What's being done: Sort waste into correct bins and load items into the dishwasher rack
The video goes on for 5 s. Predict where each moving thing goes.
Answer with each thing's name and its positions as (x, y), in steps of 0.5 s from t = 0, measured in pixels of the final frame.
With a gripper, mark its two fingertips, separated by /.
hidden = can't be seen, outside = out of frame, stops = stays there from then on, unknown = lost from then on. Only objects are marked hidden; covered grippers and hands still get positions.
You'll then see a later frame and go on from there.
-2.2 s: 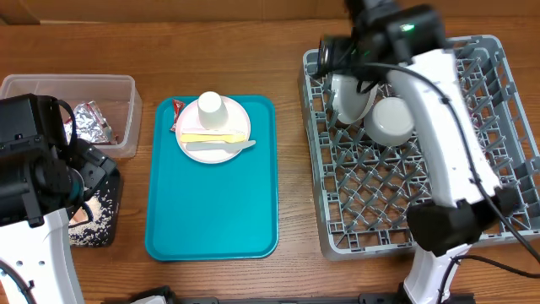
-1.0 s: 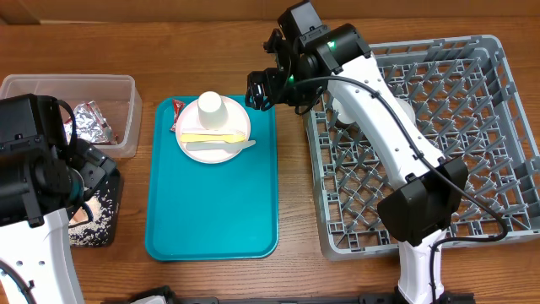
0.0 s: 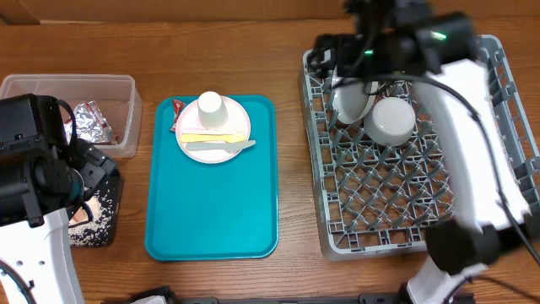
white cup: (212, 110) (212, 110) (212, 110) (212, 110) (212, 110) (212, 110) (212, 110) (217, 110) (232, 110) stops
pale pink plate: (213, 130) (213, 130) (213, 130) (213, 130) (213, 130) (213, 130) (213, 130) (219, 130) (233, 129) stops
grey plastic knife: (220, 146) (220, 146) (220, 146) (220, 146) (220, 146) (220, 146) (220, 146) (226, 146) (241, 145) stops
yellow plastic spoon: (214, 138) (214, 138) (214, 138) (214, 138) (214, 138) (214, 138) (214, 138) (220, 138) (235, 138) stops
pale pink plastic fork: (213, 131) (213, 131) (213, 131) (213, 131) (213, 131) (213, 131) (213, 131) (219, 131) (235, 130) stops
robot's left gripper: (58, 217)/(96, 169) (58, 217)/(96, 169) (58, 212)/(94, 164) (114, 166)/(152, 129) (162, 153)/(162, 152) (170, 143)/(170, 143) (171, 141)/(171, 141) (173, 138)/(174, 138) (198, 141)/(198, 141) (163, 117)/(193, 108) (165, 113)/(194, 109)
robot's right gripper: (315, 65)/(358, 65) (445, 52)/(494, 73) (457, 52)/(506, 76) stops

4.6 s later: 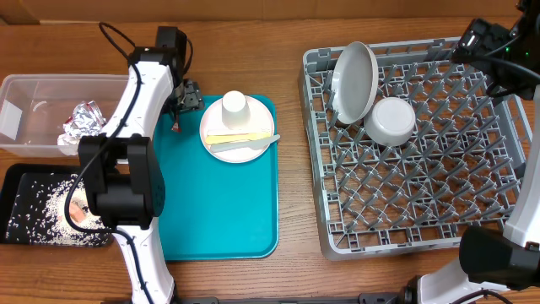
small red wrapper: (177, 117) (177, 117) (179, 117) (180, 117) (166, 92) (100, 63) (36, 91) (36, 125) (35, 132) stops
robot's left gripper: (161, 114)/(193, 106) (168, 117)/(196, 114) (175, 114)/(193, 112) (184, 118)/(184, 118) (176, 93)/(176, 93) (78, 48)/(78, 48) outside/(30, 75) (14, 120)/(45, 81) (21, 132)/(52, 85) (40, 215)/(75, 163) (50, 198)/(77, 148)

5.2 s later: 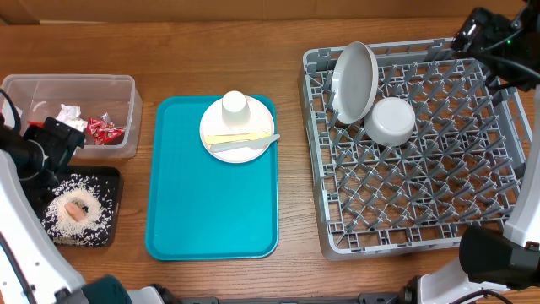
white cup: (235, 110) (235, 110) (235, 110) (235, 110) (235, 110) hidden hidden hidden hidden hidden (454, 44)
robot's right gripper: (453, 40)/(499, 65) (335, 50)/(375, 55) (244, 74)/(287, 69) (224, 93)/(262, 85) (219, 95)/(256, 86) (219, 107)/(255, 98) (223, 108)/(252, 101) (226, 108)/(249, 102) (228, 108)/(252, 102) (299, 20)/(330, 21) (468, 21)/(498, 37)

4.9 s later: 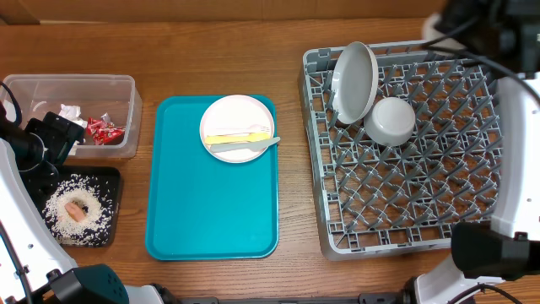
white cup: (440, 32) (478, 80) (470, 108) (465, 120) (459, 124) stops
robot's right gripper: (447, 15)/(477, 29) (479, 70)/(504, 87) (471, 93)/(495, 108) (464, 104)/(488, 119) (454, 106)/(489, 127) (455, 75)/(494, 102) (328, 73)/(369, 79) (241, 121)/(275, 99) (244, 157)/(267, 131) (246, 157)/(265, 135) (245, 157)/(262, 139)

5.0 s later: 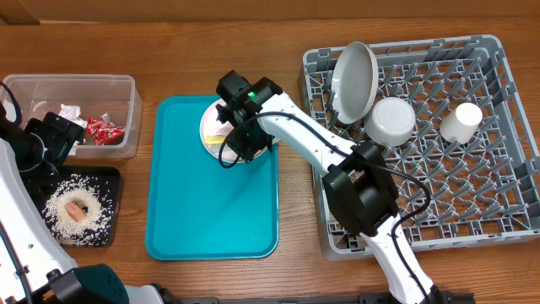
grey plastic knife: (245, 144) (245, 144) (245, 144) (246, 147) (247, 149) (246, 149) (245, 149) (245, 149) (245, 149) (245, 141) (252, 109)
robot's right gripper: (245, 157)/(262, 139) (243, 158)/(259, 141) (241, 158)/(257, 142) (242, 160)/(257, 145) (245, 157)/(255, 147) (245, 150)/(250, 146) (242, 147)/(249, 140) (245, 154)/(252, 148) (246, 151)/(248, 149) (243, 147)/(244, 146) (270, 100)/(270, 100)

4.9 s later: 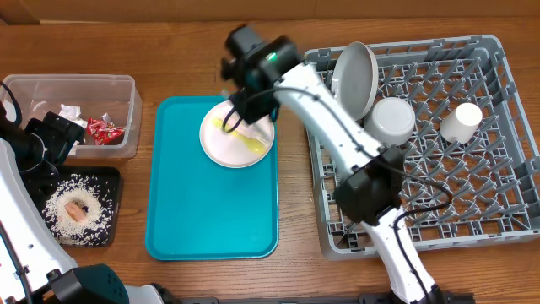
grey plastic knife: (246, 110) (273, 107) (301, 105) (322, 103) (323, 103) (323, 103) (323, 103) (323, 103) (323, 103) hidden (323, 103)
pale pink plastic fork: (246, 128) (246, 128) (246, 128) (246, 128) (246, 128) (246, 128) (246, 129) (246, 129) (248, 123) (255, 94) (316, 82)
robot's right gripper: (253, 114)/(253, 113) (330, 80)/(331, 79) (327, 87)/(337, 86) (306, 99)/(329, 94) (237, 123)/(258, 108) (249, 137)/(270, 120) (252, 140)/(267, 128) (254, 142)/(265, 134) (260, 141)/(261, 140) (258, 125)/(258, 125) (328, 80)/(329, 80)

